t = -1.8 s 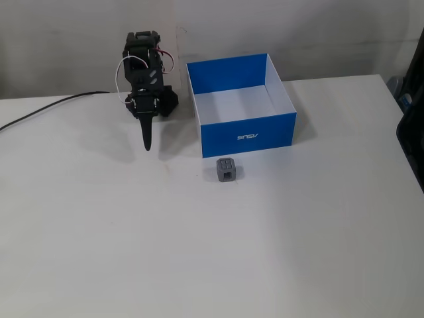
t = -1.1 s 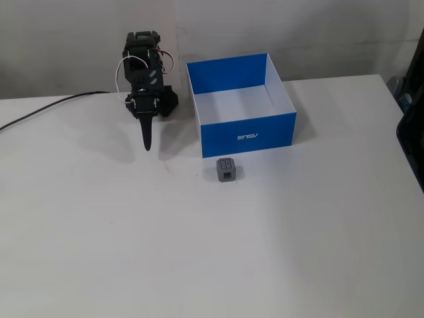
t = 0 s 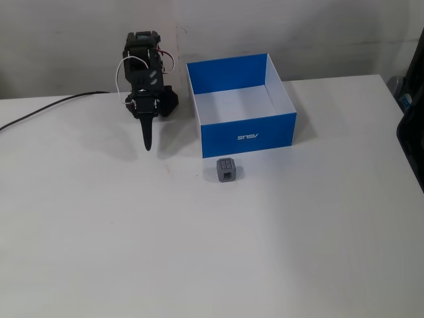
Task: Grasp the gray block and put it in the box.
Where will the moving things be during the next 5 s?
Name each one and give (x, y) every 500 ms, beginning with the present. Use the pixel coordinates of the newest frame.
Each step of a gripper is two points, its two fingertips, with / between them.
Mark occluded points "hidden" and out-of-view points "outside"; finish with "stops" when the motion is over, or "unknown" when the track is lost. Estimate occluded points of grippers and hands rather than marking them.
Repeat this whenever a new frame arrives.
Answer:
black robot gripper: (148, 150)/(149, 150) (151, 148)/(152, 148) (147, 141)/(148, 141) (148, 136)/(150, 136) (156, 127)/(164, 127) (173, 128)/(195, 125) (189, 130)/(226, 123) (198, 136)/(238, 131) (199, 149)/(240, 145) (197, 158)/(240, 158) (201, 162)/(242, 162)

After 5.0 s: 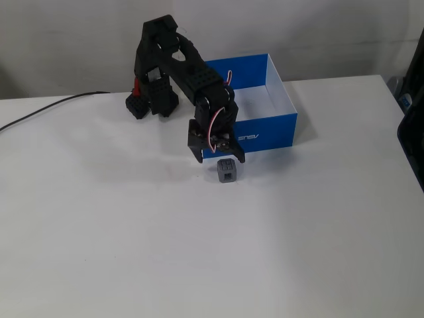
gray block: (227, 170) (222, 172) (211, 173) (202, 170) (200, 147) (215, 119) (233, 96) (233, 86) (225, 95) (221, 100) (218, 99)
black robot gripper: (201, 162)/(242, 162) (198, 167)/(235, 168) (196, 168)/(224, 170) (194, 165)/(214, 168) (192, 142)/(214, 146) (206, 116)/(229, 118) (223, 96)/(245, 93) (222, 87)/(241, 82) (215, 86)/(241, 78) (214, 91)/(232, 86) (215, 99)/(219, 98)

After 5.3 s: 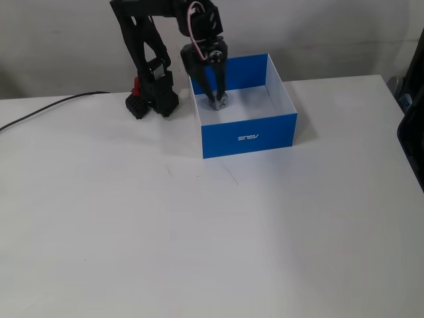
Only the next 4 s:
black robot gripper: (213, 101)/(219, 100) (172, 116)/(177, 115) (143, 130)/(146, 129) (152, 134)/(154, 133) (160, 142)/(162, 142) (161, 146)/(164, 145) stops

